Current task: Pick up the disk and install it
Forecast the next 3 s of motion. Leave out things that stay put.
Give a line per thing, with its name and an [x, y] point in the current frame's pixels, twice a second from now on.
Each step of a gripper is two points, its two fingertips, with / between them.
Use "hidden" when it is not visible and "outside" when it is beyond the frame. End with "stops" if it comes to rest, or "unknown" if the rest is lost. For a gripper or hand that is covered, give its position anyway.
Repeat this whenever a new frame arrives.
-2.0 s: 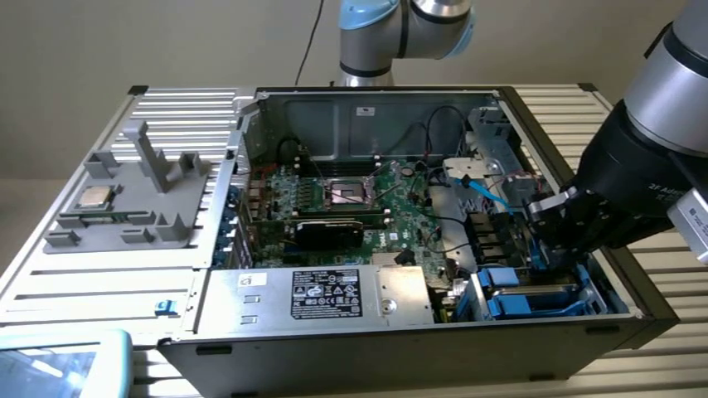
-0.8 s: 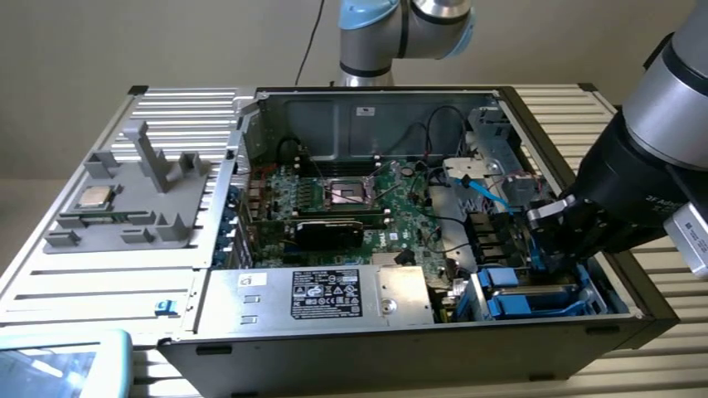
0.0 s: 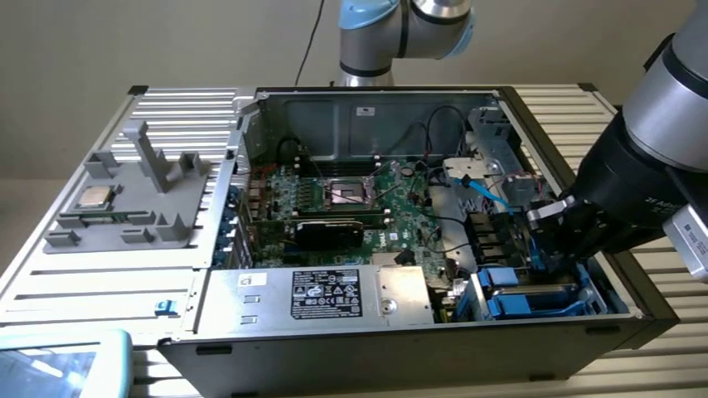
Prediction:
gripper: [555, 264]/[556, 264] [564, 253]/[564, 253] [568, 241]/[568, 241] [567, 231]/[567, 230] [560, 223]/[561, 223] [552, 214]/[553, 214] [546, 205]/[547, 205]

